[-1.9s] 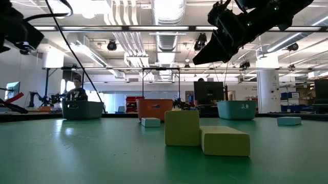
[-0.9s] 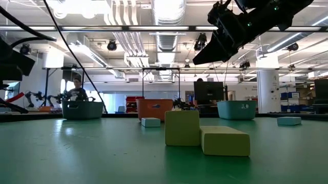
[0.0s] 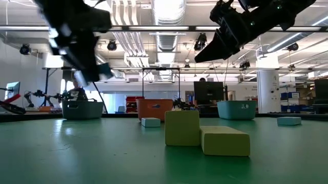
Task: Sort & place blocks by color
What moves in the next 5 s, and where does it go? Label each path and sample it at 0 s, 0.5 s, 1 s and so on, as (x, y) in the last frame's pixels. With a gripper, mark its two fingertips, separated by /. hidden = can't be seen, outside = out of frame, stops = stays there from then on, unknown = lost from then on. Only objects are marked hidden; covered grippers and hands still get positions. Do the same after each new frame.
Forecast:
blue block: (94, 75) (125, 85) (150, 93) hidden hidden hidden hidden hidden hidden hidden hidden
light teal block: (289, 121) (289, 121) (289, 121) (289, 121) (289, 121) (289, 121) (289, 121) (289, 121) (297, 119) (287, 109) (249, 75)
robot's left gripper: (94, 80)/(98, 79) (150, 74)/(154, 74) (146, 96)/(152, 96) (149, 80)/(158, 78) (154, 54)/(161, 49) (156, 50)/(160, 45) (158, 46)/(162, 42) (158, 43)/(161, 39) (156, 40)/(159, 37) (156, 28)/(158, 25) (157, 10)/(160, 2)
robot's right gripper: (196, 60)/(196, 61) (205, 60)/(205, 61) (207, 57)/(207, 58) (208, 58)/(208, 59) (217, 69)/(217, 70) (240, 79)/(239, 82) (286, 96)/(285, 96) (301, 105)/(294, 105) (304, 120)/(286, 118) (290, 123)/(287, 123) (216, 64)/(216, 65)

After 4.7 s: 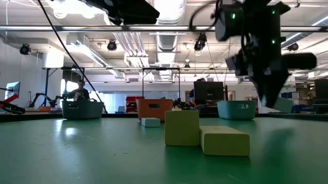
light teal block: (277, 103) (231, 57) (184, 10) (184, 5) (183, 2) (179, 10) (155, 42) (108, 68) hidden hidden hidden
robot's left gripper: (154, 20)/(157, 14) (158, 6)/outside (173, 9)/outside (176, 7)/outside (178, 4)/(179, 1) (178, 7)/(179, 4) (140, 52)/(142, 51) (102, 70)/(104, 70) (92, 81)/(94, 82) (81, 89)/(83, 90) (78, 94)/(83, 97)
robot's right gripper: (269, 106)/(267, 106) (190, 19)/(190, 21) outside/(181, 2) outside outside outside (190, 8)/(193, 15) (206, 13)/(209, 18) (210, 13)/(213, 17) stops

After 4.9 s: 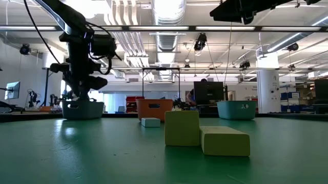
yellow-green block: (182, 128) (182, 128) (182, 128) (182, 128) (182, 128) (182, 128) (182, 128) (182, 128) (180, 128) (168, 127) (156, 125)
robot's left gripper: (78, 94)/(83, 97) (86, 86)/(92, 87) (112, 73)/(117, 72) (127, 47)/(130, 45) (132, 39)/(134, 36) (134, 39)/(135, 37) (135, 37)/(137, 35) stops
robot's right gripper: (210, 15)/(214, 19) (211, 17)/(214, 21) (212, 21)/(215, 24) (212, 14)/(207, 25) (201, 5)/(196, 17) (177, 16)/(175, 23) (203, 69)/(202, 70) (201, 81)/(189, 85) (185, 75)/(184, 84) (180, 128)/(179, 123) (171, 123)/(172, 120)

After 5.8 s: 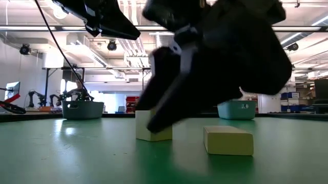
yellow-green block: (154, 125) (156, 118) (170, 83) hidden hidden hidden hidden hidden hidden hidden hidden
robot's left gripper: (136, 36)/(138, 33) (136, 36)/(138, 33) (134, 30)/(136, 28) (116, 30)/(117, 28) (113, 31)/(113, 28) (112, 33)/(113, 29) (120, 58)/(123, 54) (134, 69)/(138, 64) (140, 79)/(144, 77) (142, 83)/(146, 82) (132, 61)/(132, 60)
robot's right gripper: (151, 124)/(139, 111) (151, 130)/(144, 125) (165, 88)/(161, 88) (197, 81)/(198, 79) (227, 97)/(232, 97) (220, 91)/(228, 91) (207, 61)/(213, 65) (202, 46)/(208, 50) (205, 42)/(212, 42) (204, 46)/(211, 46) (186, 45)/(192, 50)

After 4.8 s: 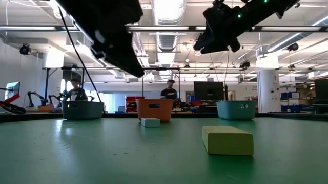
light teal block: (151, 122) (151, 122) (151, 122) (151, 122) (151, 122) (151, 122) (152, 114) (153, 105) (154, 97) (156, 69) (159, 41)
robot's left gripper: (140, 75)/(141, 74) (118, 49)/(117, 48) (102, 29)/(101, 28) (99, 20)/(98, 19) (99, 19)/(98, 17) (100, 18)/(99, 16) (102, 15)/(100, 13) (103, 14)/(101, 13) (103, 14)/(102, 13) (105, 6)/(104, 4) outside
robot's right gripper: (196, 48)/(202, 52) (168, 35)/(176, 42) (164, 54)/(174, 58) (151, 62)/(164, 68) (150, 96)/(165, 98) (143, 114)/(165, 115) (147, 128)/(166, 126) (152, 128)/(159, 127) (153, 100)/(159, 100) (170, 60)/(174, 61) (160, 21)/(163, 26)

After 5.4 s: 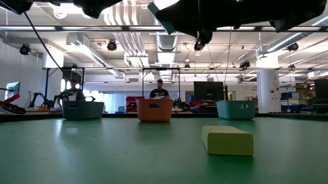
light teal block: (161, 18) (160, 16) (160, 16) (155, 26) (126, 72) (101, 82) (91, 96) hidden hidden hidden hidden
robot's left gripper: outside outside (160, 3)/outside (160, 5)/(159, 0) (146, 63)/(149, 64) (99, 73)/(104, 75) (92, 79)/(99, 81) (99, 77)/(105, 79) (119, 54)/(124, 51) (127, 61)/(131, 58) (131, 66)/(135, 64)
robot's right gripper: (159, 20)/(161, 25) (157, 16)/(160, 21) (157, 17)/(160, 22) (157, 16)/(161, 24) (183, 31)/(191, 42) (191, 45)/(199, 52) (191, 50)/(199, 56) (191, 50)/(198, 56) (189, 36)/(191, 48) (211, 39)/(207, 51) (247, 72)/(227, 83)

